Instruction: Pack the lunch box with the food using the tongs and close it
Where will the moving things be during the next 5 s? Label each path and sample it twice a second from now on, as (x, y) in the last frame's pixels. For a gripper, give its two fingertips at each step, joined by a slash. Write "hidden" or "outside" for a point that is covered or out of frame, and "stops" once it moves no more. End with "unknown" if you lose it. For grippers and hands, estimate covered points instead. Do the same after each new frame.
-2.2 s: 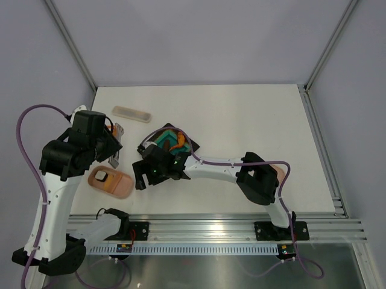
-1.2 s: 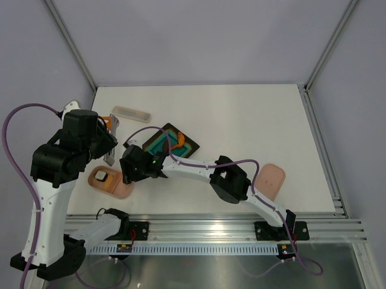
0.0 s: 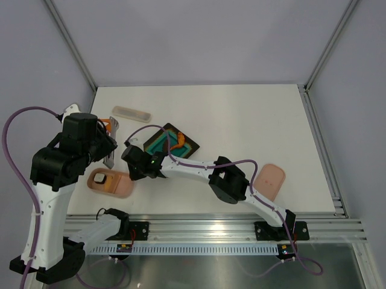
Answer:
pink lunch box: (110, 183) (115, 180) (119, 179) stops
metal tongs: (110, 142) (112, 145) (112, 146) (114, 152) (120, 169) (124, 181) (126, 185) (127, 186) (128, 187) (128, 185) (125, 180)
orange chicken piece: (106, 124) (108, 127) (108, 129) (111, 136) (121, 156) (127, 169) (128, 172) (129, 174) (130, 175) (133, 178) (136, 181)
robot's left gripper: (106, 146)/(113, 141) (107, 148)/(115, 143) (107, 149)/(115, 145) (109, 153)/(116, 148) (117, 174)/(125, 171) (122, 185)/(129, 182) (124, 188)/(131, 184) (125, 191)/(132, 187) (125, 191)/(132, 187) (123, 192)/(134, 186) (122, 187)/(133, 181)
robot's right gripper: (131, 177)/(133, 177) (136, 175)/(138, 174) (141, 175)/(144, 175) (142, 176)/(152, 173) (190, 149)/(202, 150) (208, 150)/(220, 152) (208, 150)/(221, 152) (208, 152)/(220, 153) stops

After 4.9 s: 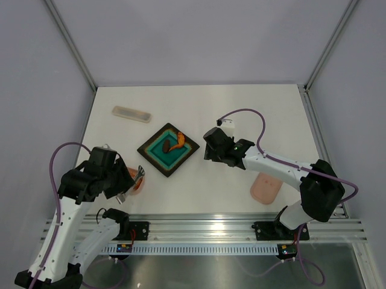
pink strawberry-patterned lid: (268, 184) (268, 184) (268, 184) (268, 184) (268, 184) (268, 184) (268, 184) (268, 184) (265, 182) (262, 180) (250, 172)
metal tongs: (128, 183) (118, 171) (126, 155) (171, 126) (214, 123) (233, 132) (233, 138) stops
robot's left gripper: (122, 190)/(134, 183) (121, 171)/(122, 171) (129, 156)/(130, 155) (174, 127)/(175, 127) (217, 123)/(218, 123) (223, 134)/(239, 137) (208, 101)/(228, 100) (168, 110)/(189, 108) (150, 129)/(172, 126) (151, 141)/(172, 138) (195, 154)/(212, 152)
robot's right gripper: (207, 154)/(220, 155) (207, 154)/(219, 156) (216, 150)/(229, 152) (255, 150)/(271, 155) (268, 162)/(284, 169) (271, 162)/(288, 170) (253, 175)/(270, 184) (246, 178)/(257, 184) (244, 177)/(253, 182) (249, 179)/(249, 179) (238, 176)/(238, 176)

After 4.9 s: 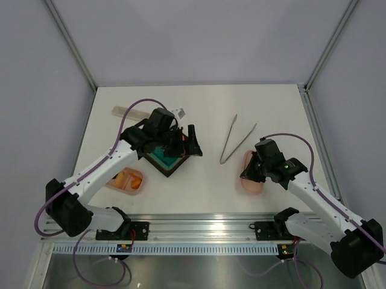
pink strawberry-patterned lid: (253, 172) (242, 171) (230, 170) (219, 170) (165, 154) (133, 148) (126, 149) (132, 157) (150, 157) (157, 160) (156, 162)
robot's left gripper: (183, 155)/(202, 153) (213, 159)/(228, 155) (225, 161)/(233, 158) (218, 162)/(219, 161) (157, 143)/(159, 143) (123, 137)/(124, 136) (117, 136)/(119, 136) (123, 145)/(125, 144) (145, 149)/(146, 148) (148, 152)/(149, 151) (148, 152)/(149, 151)
robot's right gripper: (242, 176)/(242, 176) (230, 176)/(230, 176) (224, 176)/(224, 176) (219, 168)/(237, 171) (238, 165)/(259, 169) (237, 166)/(258, 170) (231, 167)/(252, 171) (205, 159)/(225, 158) (166, 163)/(184, 153) (159, 174)/(176, 160) (156, 179)/(170, 167)

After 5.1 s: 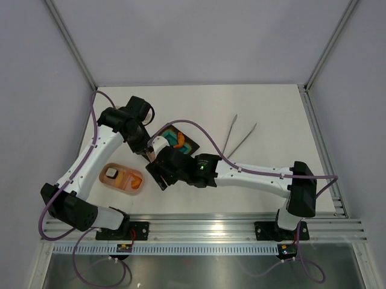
pink strawberry-patterned lid: (156, 162) hidden hidden (179, 142) (181, 137) (182, 125) (179, 123) (178, 126) (175, 128) (152, 144) (134, 169)
robot's left gripper: (148, 152)/(149, 151) (149, 150)/(154, 147) (147, 145)/(167, 137) (138, 145)/(158, 139) (144, 143)/(164, 140) (167, 146)/(179, 146) (167, 135)/(175, 134) (170, 129)/(173, 128) (169, 130)/(170, 129) (149, 140)/(150, 140) (129, 167)/(130, 165)
robot's right gripper: (156, 180)/(169, 168) (162, 172)/(163, 171) (162, 172)/(163, 171) (181, 163)/(182, 163) (191, 148)/(192, 148) (191, 137)/(191, 137) (192, 139)/(192, 139) (193, 141)/(193, 141) (193, 141)/(191, 142) (197, 139)/(204, 139) (200, 152)/(212, 152)

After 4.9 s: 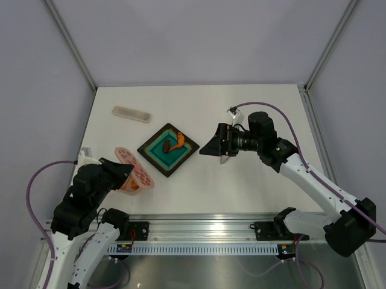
pink strawberry-patterned lid: (134, 168) (128, 173) (126, 168) (122, 167) (120, 167) (122, 167) (123, 167) (123, 168) (124, 169) (124, 172) (125, 179)
robot's left gripper: (131, 166)/(132, 165) (126, 171)/(127, 169) (124, 166)/(125, 164) (119, 165)/(120, 163) (116, 165)/(117, 163) (119, 164)/(120, 162) (119, 164)/(119, 163) (119, 168)/(120, 166) (119, 169)/(120, 167) (120, 177)/(120, 172) (118, 189)/(121, 170)
robot's right gripper: (200, 151)/(211, 151) (202, 154)/(214, 154) (203, 156)/(215, 156) (203, 156)/(214, 156) (202, 157)/(214, 158) stops

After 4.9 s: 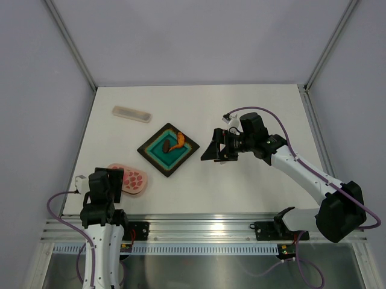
robot's left gripper: (118, 188)/(121, 170) (116, 192)/(120, 171) (106, 188)/(113, 168) (118, 169)/(133, 157) (144, 178)/(162, 175) (147, 182)/(166, 183) (149, 184)/(169, 186) (147, 187)/(167, 189) (142, 187)/(162, 188) (140, 165)/(160, 163) (119, 170)/(137, 160)

